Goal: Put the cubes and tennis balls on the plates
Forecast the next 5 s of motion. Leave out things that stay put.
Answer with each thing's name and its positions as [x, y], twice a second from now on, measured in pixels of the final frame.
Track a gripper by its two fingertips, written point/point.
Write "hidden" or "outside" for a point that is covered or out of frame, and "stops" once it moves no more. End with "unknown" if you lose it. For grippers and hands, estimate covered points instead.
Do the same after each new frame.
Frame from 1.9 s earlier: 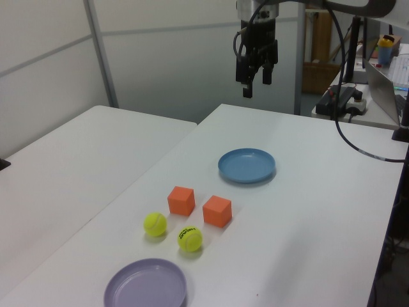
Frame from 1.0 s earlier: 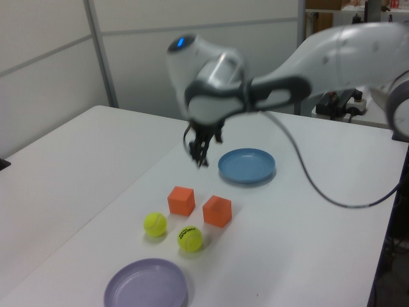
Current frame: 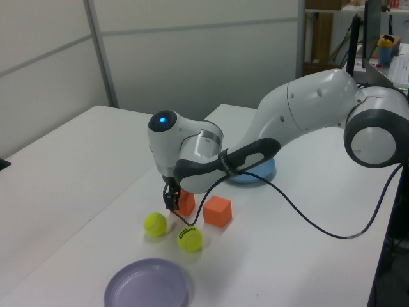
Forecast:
orange cube: [181, 201] [181, 201] [182, 197] [194, 176] [218, 149] [234, 154] [237, 164] stops
gripper: [186, 185]/[177, 208] [184, 190]/[179, 204] [183, 190]/[179, 201] [195, 166]/[192, 175] [213, 138]/[208, 146] [236, 141]/[232, 148] [237, 131]/[227, 149] [229, 159]/[221, 183] [227, 187]/[222, 213] [233, 194]/[230, 220] [229, 194]/[225, 219]

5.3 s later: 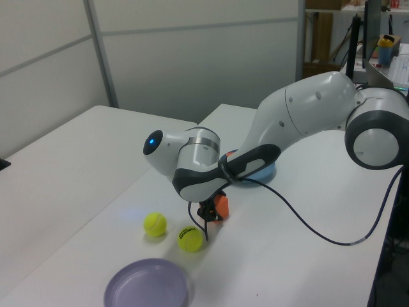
orange cube: [214, 209] [212, 197] [215, 185] [222, 190] [222, 191] [222, 191] [225, 191] [233, 191] [241, 191] stops
gripper: [224, 197]/[221, 218] [223, 196]/[220, 213] [236, 168]/[234, 177] [263, 144]/[260, 152] [237, 156]/[229, 174] [217, 168]/[211, 192] [219, 178]/[214, 202] [230, 181]/[226, 203] [230, 186]/[228, 195] [229, 164]/[226, 176] [251, 160]/[250, 184]

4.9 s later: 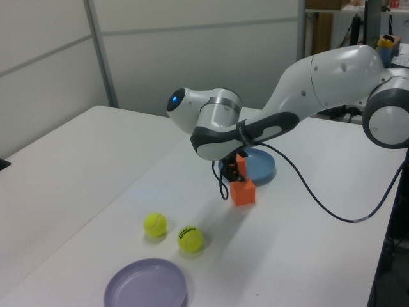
orange cube: [242, 191] [242, 191] [242, 191] [243, 176] [258, 162] [257, 160] [256, 161] [256, 162] hidden hidden hidden
yellow tennis ball: [155, 224] [155, 224] [155, 224] [155, 224] [155, 224] [155, 224] [155, 224] [155, 224] [152, 223] [149, 224] [146, 226]
gripper: [246, 157]/[244, 179] [249, 173]/[249, 197] [242, 179]/[243, 202] [241, 171]/[241, 188] [263, 151]/[261, 167] [258, 141]/[251, 163] [216, 149]/[209, 172] [166, 184]/[159, 210] [154, 204]/[150, 232] [154, 212]/[152, 239] [153, 215]/[152, 238]

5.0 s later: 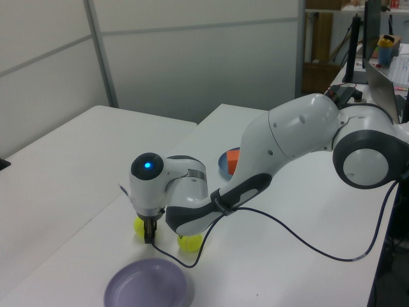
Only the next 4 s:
yellow tennis ball: [146, 226] [140, 226] [134, 239] [143, 264] [137, 278] [132, 291] [127, 295] stops
yellow tennis ball: [190, 239] [190, 239] [190, 239] hidden [190, 239] [190, 239] [190, 239] [183, 232] [160, 244]
gripper: [153, 216]/[152, 238] [148, 218]/[146, 238] [139, 227]/[138, 249] [155, 245]/[154, 269] [158, 220]/[154, 252] [198, 206]/[197, 235] [193, 221]/[192, 250] [186, 222]/[185, 243] [160, 231]/[160, 254]

